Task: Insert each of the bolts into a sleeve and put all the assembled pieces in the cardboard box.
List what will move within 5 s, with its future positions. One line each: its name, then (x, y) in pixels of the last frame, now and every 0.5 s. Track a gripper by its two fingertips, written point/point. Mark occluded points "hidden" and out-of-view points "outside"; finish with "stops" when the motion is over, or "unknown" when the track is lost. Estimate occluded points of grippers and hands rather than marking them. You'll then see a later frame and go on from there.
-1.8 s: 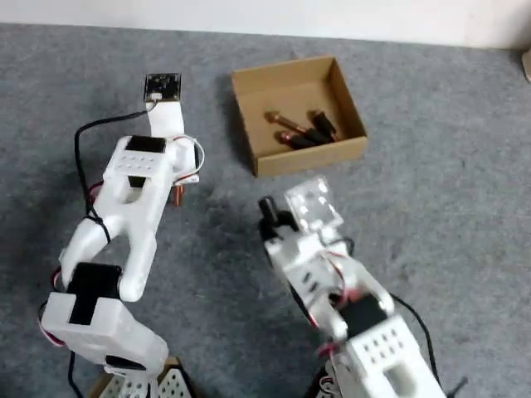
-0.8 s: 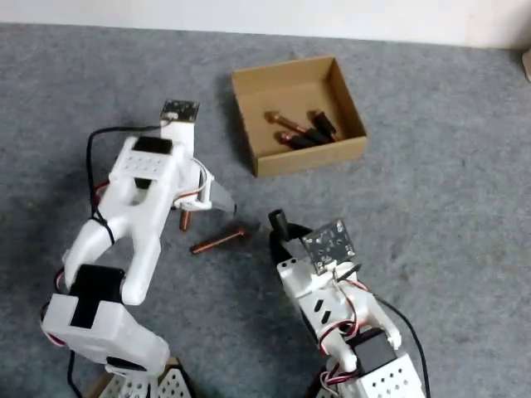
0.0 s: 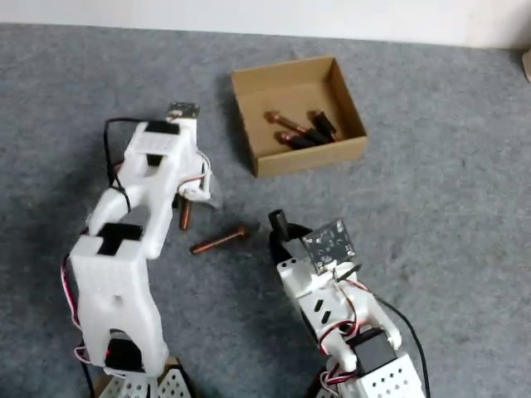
copper bolt: (188, 201) (209, 199) (230, 197) (249, 196) (253, 198) (251, 183) (269, 186) (275, 188) (271, 184) stops
black sleeve: (280, 224) (283, 223) (287, 222) (290, 221) (289, 223) (287, 229) (294, 221) (291, 222) (290, 223) (287, 225) (284, 226)
left gripper: (175, 204)/(219, 207) (198, 200)/(233, 200) (221, 195)/(247, 193) (242, 194)/(260, 190) (249, 197)/(266, 195) (246, 181)/(260, 175) (264, 183)/(277, 181) (270, 186)/(284, 184) (266, 183)/(280, 180) stops
right gripper: (272, 233)/(290, 225) (275, 232)/(294, 224) (279, 230)/(297, 222) (281, 229)/(300, 221) (281, 231)/(299, 223) (280, 237)/(297, 229) (285, 229)/(304, 222) (282, 231)/(300, 223) (280, 232)/(299, 224) (278, 233)/(297, 225) (275, 234)/(294, 226)

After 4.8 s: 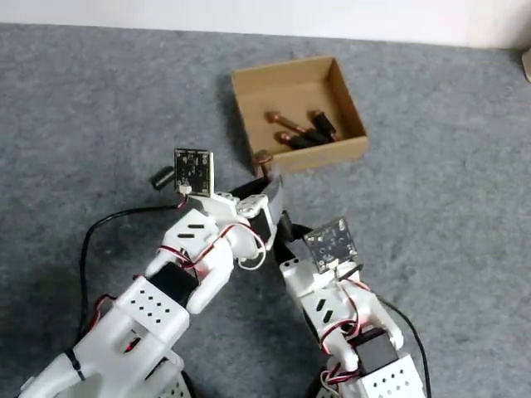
copper bolt: (270, 181) (272, 187) (274, 194) (275, 201) (282, 215) (297, 226) (302, 229) (303, 228) (320, 152) (331, 107) hidden
black sleeve: (284, 226) (283, 226) (283, 227) (283, 228) hidden (292, 220) (296, 221) (298, 221) (318, 147) (329, 102) hidden
left gripper: (265, 178)/(279, 175) (267, 185)/(281, 182) (269, 191)/(283, 189) (270, 197)/(285, 196) (274, 209)/(294, 214) (271, 210)/(320, 244) (256, 201)/(309, 230) (213, 181)/(235, 192) (190, 177)/(205, 181) (176, 173)/(186, 173) (173, 171)/(183, 170)
right gripper: (275, 234)/(294, 226) (275, 234)/(294, 226) (275, 235)/(294, 227) (275, 235)/(294, 227) (278, 234)/(296, 226) (283, 230)/(301, 222) (287, 230)/(306, 221) (290, 229)/(308, 221) (308, 155)/(327, 149) (319, 112)/(339, 107) (318, 115)/(339, 111)

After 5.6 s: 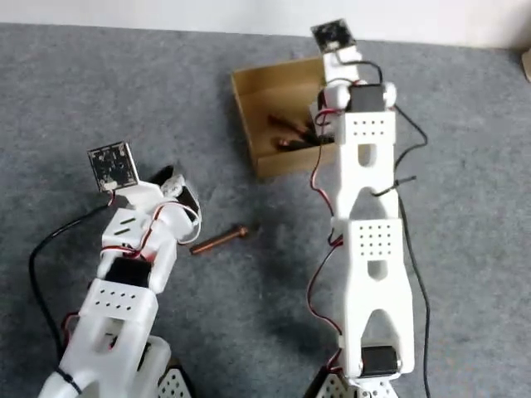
black sleeve: (164, 177) (164, 177) (164, 177) (164, 177) (164, 177) (164, 177) hidden hidden hidden (249, 302) (249, 302)
left gripper: (170, 167)/(180, 166) (166, 170)/(177, 170) (161, 172)/(174, 173) (146, 160)/(169, 173) (149, 169)/(181, 191) (151, 175)/(174, 197) (179, 197)/(192, 212) (222, 226)/(237, 243) (241, 244)/(261, 270) (244, 249)/(266, 279) (222, 233)/(243, 261)
right gripper: (316, 119)/(339, 114) (311, 131)/(340, 121) (305, 143)/(340, 129) (330, 181)/(341, 177) (345, 182)/(356, 178) (345, 182)/(356, 178) (345, 182)/(356, 178) (348, 185)/(365, 183) (354, 192)/(387, 195) (355, 202)/(398, 206) (345, 219)/(395, 217)

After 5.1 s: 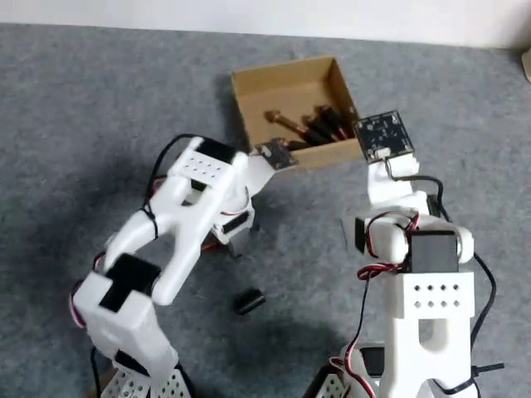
copper bolt: (220, 240) (224, 237) (234, 231) (269, 227) (322, 232) (324, 241) (324, 243) (324, 243) (324, 243) hidden hidden
left gripper: (217, 230)/(238, 257) (220, 231)/(232, 247) (229, 226)/(239, 236) (264, 221)/(276, 229) (317, 227)/(329, 234) (318, 236)/(366, 273) (287, 235)/(317, 251) (253, 232)/(273, 239) (226, 230)/(243, 235) (228, 231)/(245, 235) (231, 232)/(247, 236)
right gripper: (344, 222)/(394, 220) (344, 222)/(394, 220) (344, 222)/(394, 220) (354, 220)/(404, 221) (369, 216)/(419, 223) (369, 216)/(419, 223) (338, 230)/(389, 232) (312, 239)/(361, 241) (294, 245)/(339, 247) (293, 248)/(336, 249) (295, 249)/(334, 249)

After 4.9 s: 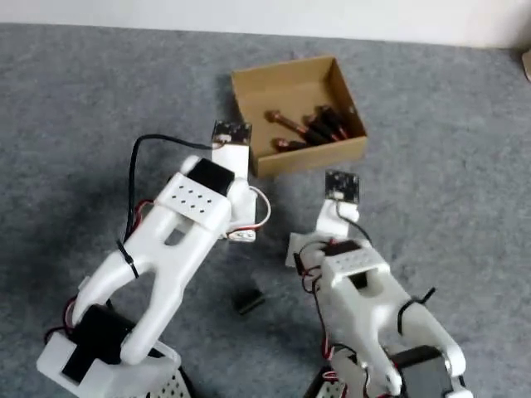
copper bolt: hidden hidden hidden (336, 240) (337, 240) (339, 241) (340, 242) (341, 244) (332, 252) (321, 263) hidden
black sleeve: (249, 302) (249, 302) (249, 302) (249, 302) (249, 302) (249, 302) hidden hidden hidden (290, 279) (241, 234)
left gripper: (230, 231)/(246, 235) (236, 236)/(252, 240) (242, 240)/(257, 244) (244, 250)/(260, 255) (237, 271)/(252, 290) (233, 288)/(247, 318) (237, 291)/(248, 317) (241, 295)/(249, 316) (260, 283)/(268, 304) (281, 267)/(291, 290) (229, 230)/(250, 241)
right gripper: (292, 250)/(334, 250) (305, 244)/(336, 244) (318, 239)/(338, 239) (330, 235)/(342, 236) (332, 235)/(343, 237) (333, 235)/(345, 237) (334, 235)/(346, 237) (336, 234)/(347, 236) (338, 233)/(349, 235) (339, 232)/(351, 234) (316, 237)/(327, 236)

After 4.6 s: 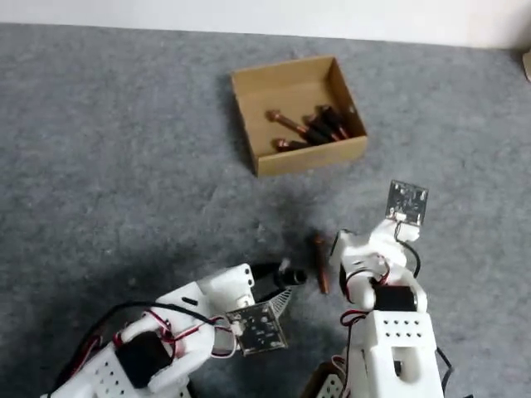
copper bolt: (321, 263) hidden hidden hidden hidden hidden (343, 197) (313, 203) (300, 213) (293, 211) (288, 206)
black sleeve: (291, 278) (229, 223) (226, 218) (221, 215) (221, 214) (243, 216) (271, 226) (276, 229) (274, 227) stops
left gripper: (282, 266)/(292, 289) (216, 221)/(240, 230) (212, 216)/(236, 228) (207, 214)/(232, 225) (208, 212)/(232, 223) (230, 213)/(254, 225) (258, 220)/(279, 236) stops
right gripper: (339, 232)/(351, 234) (310, 239)/(321, 237) (302, 245)/(327, 241) (304, 249)/(328, 246) (310, 245)/(333, 244) (334, 210)/(353, 212) (345, 183)/(363, 187) (314, 189)/(333, 189) (299, 198)/(318, 197) (292, 195)/(311, 194) (288, 193)/(306, 190)

